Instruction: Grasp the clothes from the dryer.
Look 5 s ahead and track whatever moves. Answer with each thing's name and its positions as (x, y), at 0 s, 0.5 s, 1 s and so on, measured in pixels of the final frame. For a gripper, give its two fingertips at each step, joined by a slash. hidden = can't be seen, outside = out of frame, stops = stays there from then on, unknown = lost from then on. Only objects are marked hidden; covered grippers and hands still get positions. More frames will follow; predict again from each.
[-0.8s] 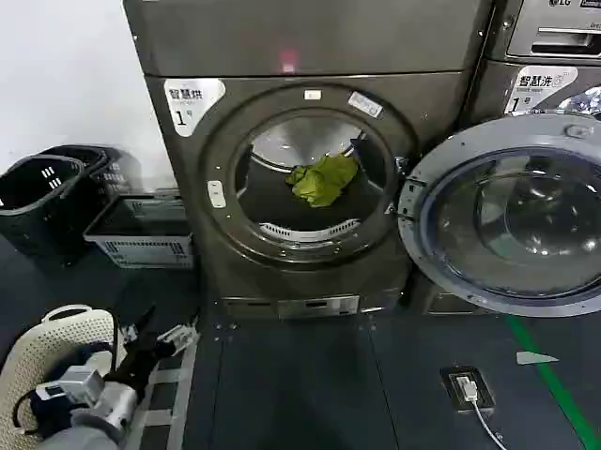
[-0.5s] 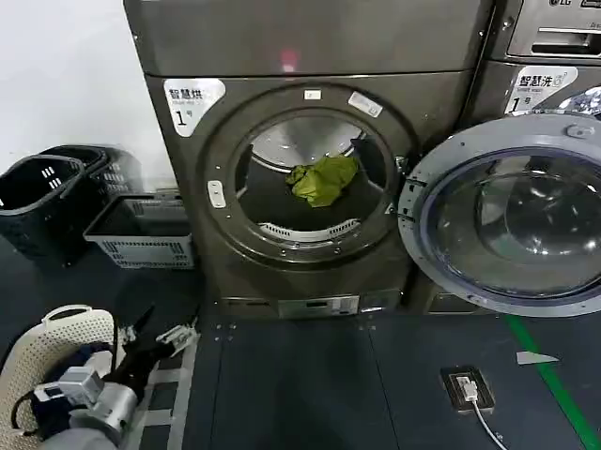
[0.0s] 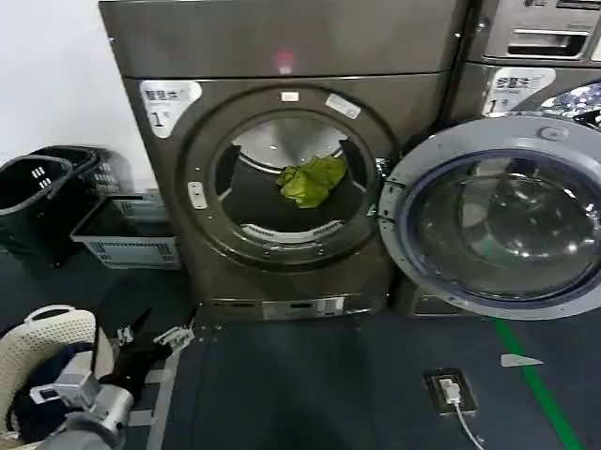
green cloth: (311, 181) (294, 181) (278, 181) (268, 181) (263, 183) (261, 189) (260, 199) (258, 210) (256, 220) (251, 237) (245, 257)
robot's left gripper: (168, 294)/(202, 294) (166, 296)/(201, 296) (165, 296)/(200, 295) (166, 298)/(201, 297) (165, 292)/(200, 292) (166, 289)/(201, 289) (166, 288)/(201, 288) (162, 284)/(198, 285) stops

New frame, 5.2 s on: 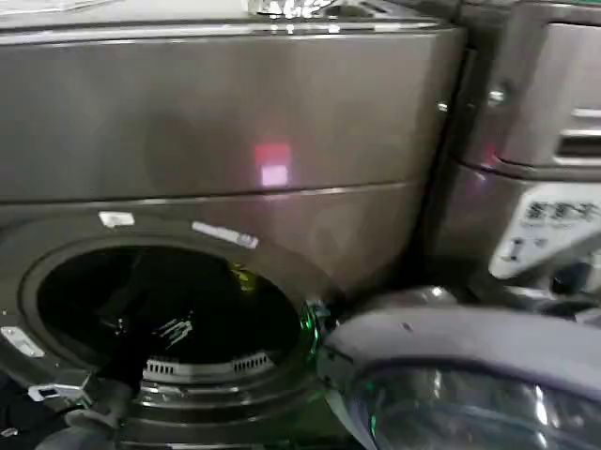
robot's left gripper: (162, 282)/(198, 284) (162, 282)/(198, 285) (171, 276)/(206, 279) (192, 238)/(222, 239) (214, 205)/(240, 205) (236, 198)/(259, 205) (254, 223)/(269, 241) (250, 238)/(254, 261) (255, 251)/(255, 251) (261, 239)/(261, 239) (249, 198)/(249, 198)

